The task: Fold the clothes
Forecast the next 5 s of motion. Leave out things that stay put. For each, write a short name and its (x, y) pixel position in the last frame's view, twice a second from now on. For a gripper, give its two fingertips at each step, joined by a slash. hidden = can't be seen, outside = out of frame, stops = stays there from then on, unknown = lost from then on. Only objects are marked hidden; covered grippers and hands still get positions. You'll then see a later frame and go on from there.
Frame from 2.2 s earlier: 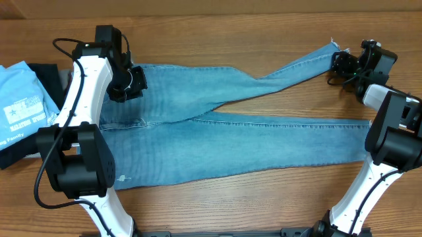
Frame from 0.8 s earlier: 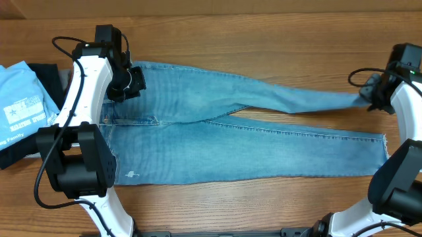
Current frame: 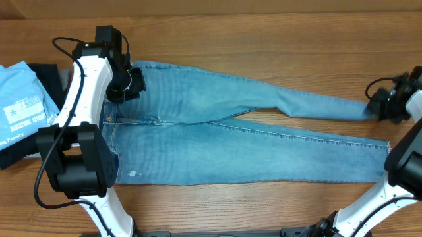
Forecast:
robot's right gripper: (373, 109)/(373, 109) (378, 94)/(402, 115) (374, 93)/(374, 94) (390, 102)/(390, 102) (378, 119)/(378, 119) (370, 110)/(384, 127) (360, 128)/(360, 128) (374, 110)/(392, 126) (348, 122)/(348, 122) (354, 107)/(355, 108) (377, 100)/(402, 124)

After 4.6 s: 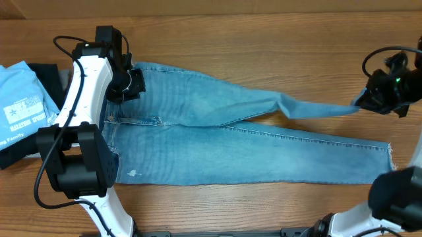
blue jeans: (223, 131) (226, 131) (226, 131) (234, 131) (238, 132) (237, 132) (237, 132) (235, 132) (232, 132) (229, 133) (228, 133)
robot's right gripper: (355, 105)/(356, 106) (378, 101)/(404, 125) (380, 102)/(391, 112) (415, 87)/(416, 87) outside (396, 115)/(408, 125) (375, 100)/(392, 110) (352, 89)/(361, 93) (340, 66)/(340, 66) (253, 97)/(278, 93) (237, 121)/(248, 109)

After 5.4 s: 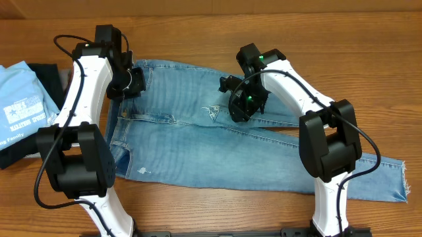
blue jeans: (228, 133) (228, 132) (236, 128) (239, 132) (240, 132) (230, 130) (217, 128) stops
robot's left gripper: (139, 94)/(139, 94) (139, 95)/(139, 95) (139, 96)/(139, 96) (134, 96)/(134, 96) (135, 82)/(143, 80) (137, 106)/(141, 104) (88, 93)/(113, 83) (103, 164)/(131, 144) (81, 193)/(95, 164) (93, 170)/(93, 169) (88, 165)/(89, 164)
robot's right gripper: (235, 121)/(243, 112) (243, 91)/(244, 91) (375, 66)/(375, 66) (393, 107)/(406, 118) (368, 102)/(392, 123) (367, 103)/(391, 124) (377, 102)/(402, 126) (360, 141)/(379, 174) (352, 152)/(366, 186) (351, 154)/(365, 187) (370, 168)/(373, 201)

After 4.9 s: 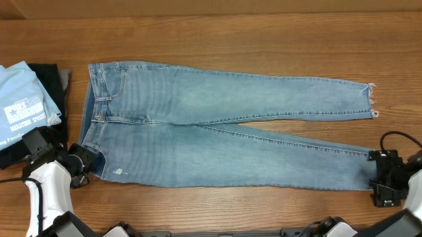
blue jeans: (215, 127) (215, 127) (220, 113) (221, 104) (221, 96) (222, 91) (222, 91) (224, 100) (223, 104) (222, 105) (221, 107)
robot's left gripper: (88, 165)/(88, 164) (88, 165)/(89, 164) (76, 140)/(76, 139) (74, 89)/(74, 88) (84, 67)/(85, 67) (86, 62)/(98, 52) (110, 82)/(117, 78) (115, 100)/(119, 98) (110, 108)/(122, 101) (109, 108)/(125, 100) (104, 111)/(117, 103)
robot's right gripper: (367, 160)/(372, 194) (373, 182)/(374, 191) (406, 153)/(406, 153) (401, 120)/(401, 121) (382, 105)/(382, 105) (363, 84)/(373, 98) (342, 97)/(352, 103) (340, 107)/(353, 115) (366, 106)/(388, 122) (358, 105)/(376, 118) (365, 109)/(365, 109)

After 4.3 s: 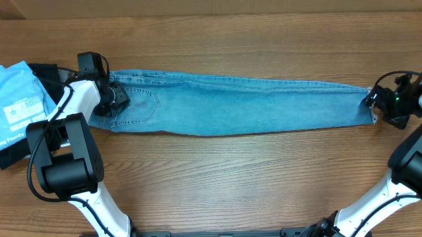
blue jeans: (223, 105) (221, 107) (219, 109) (214, 110) (206, 110) (203, 110) (203, 110) (195, 110) (185, 110) (228, 105) (200, 91)
robot's left gripper: (110, 108)/(124, 100) (108, 112)/(122, 104) (100, 97)/(114, 88) (101, 97)/(116, 88) (102, 97)/(117, 88) (92, 103)/(114, 93) (107, 121)/(129, 113) (115, 118)/(127, 113) (93, 115)/(95, 114) (174, 67)/(177, 68) (191, 74)/(194, 74)
robot's right gripper: (362, 104)/(384, 119) (355, 109)/(356, 109) (366, 87)/(366, 87) (253, 96)/(253, 96) (220, 108)/(223, 107) (240, 98)/(261, 96) (241, 99)/(261, 98) (243, 103)/(263, 101) (296, 75)/(318, 82) (321, 74)/(347, 82) (329, 75)/(356, 83)

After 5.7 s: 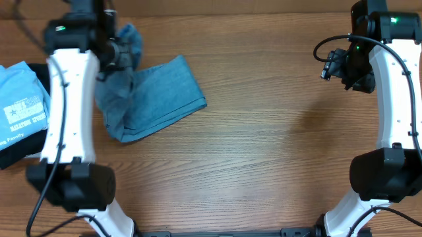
blue jeans: (145, 93) (150, 93) (155, 93) (163, 96) (172, 100) (179, 103) (179, 103) (160, 95) (66, 66) (16, 95) (13, 100)
robot's left gripper: (121, 62)/(124, 62) (182, 71)/(199, 69) (122, 45)/(136, 43) (128, 60)/(141, 59) (137, 112)/(140, 111) (130, 68)/(156, 68) (158, 91)/(173, 89) (149, 88)/(150, 88) (46, 54)/(48, 54) outside outside
robot's right gripper: (326, 82)/(352, 90) (326, 83)/(352, 91) (248, 79)/(257, 77) (181, 101)/(189, 99) (198, 86)/(212, 83) (222, 58)/(249, 51) (231, 63)/(259, 58) (276, 51)/(306, 51) (298, 56)/(330, 58) (299, 59)/(331, 61) (298, 59)/(329, 61)

